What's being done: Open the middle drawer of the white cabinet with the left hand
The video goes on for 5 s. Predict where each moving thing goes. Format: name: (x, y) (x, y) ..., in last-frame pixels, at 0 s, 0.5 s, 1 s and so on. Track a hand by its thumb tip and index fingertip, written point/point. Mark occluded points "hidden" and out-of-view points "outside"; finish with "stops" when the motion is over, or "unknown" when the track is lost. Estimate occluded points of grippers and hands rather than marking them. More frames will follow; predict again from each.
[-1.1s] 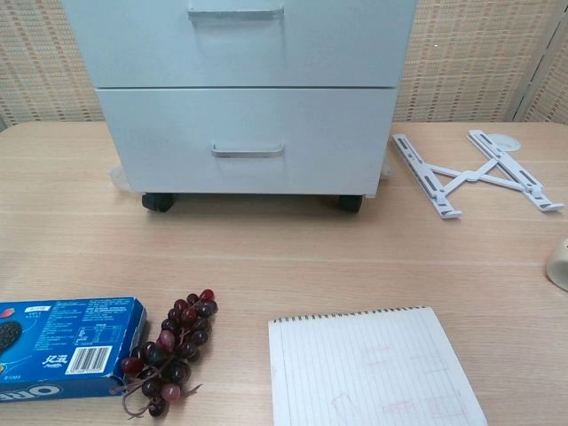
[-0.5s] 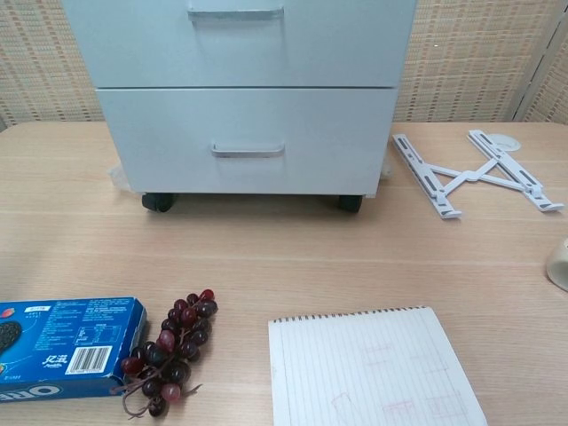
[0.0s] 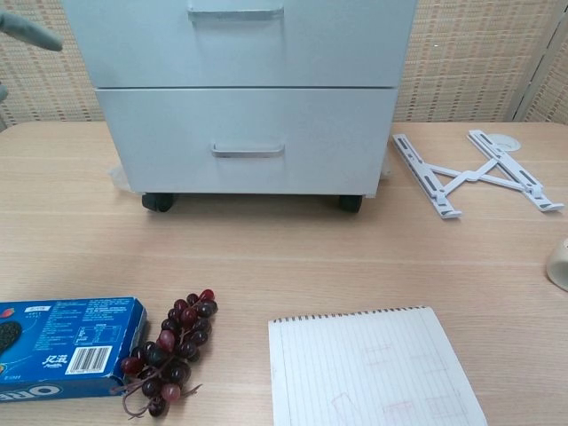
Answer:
white cabinet middle drawer: (242, 37) (242, 37) (242, 37) (242, 38) (240, 39) (239, 43) (238, 48) (235, 53) (234, 55) (231, 59) (228, 64)
left robot hand: (4, 90)/(59, 45) (118, 51)/(173, 8) (158, 38)/(207, 3) (181, 32)/(226, 7) (176, 35)/(223, 13) (166, 43)/(217, 19) (159, 46)/(211, 25) (148, 46)/(199, 32) (133, 47)/(188, 36) (122, 50)/(183, 40) (113, 57)/(177, 46)

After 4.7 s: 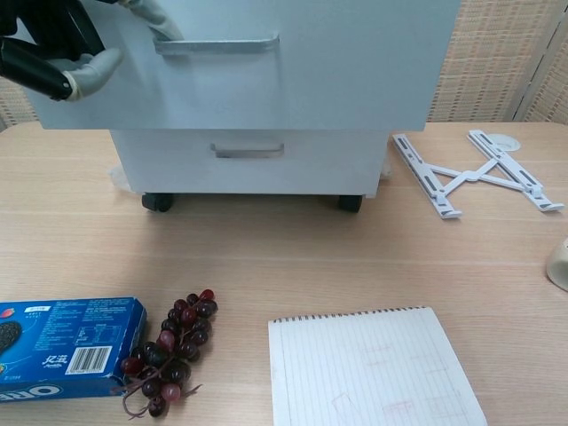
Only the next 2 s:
left robot hand: (119, 53)/(180, 43) (109, 59)/(175, 49) (56, 28)/(111, 34) (14, 3)/(59, 22) outside

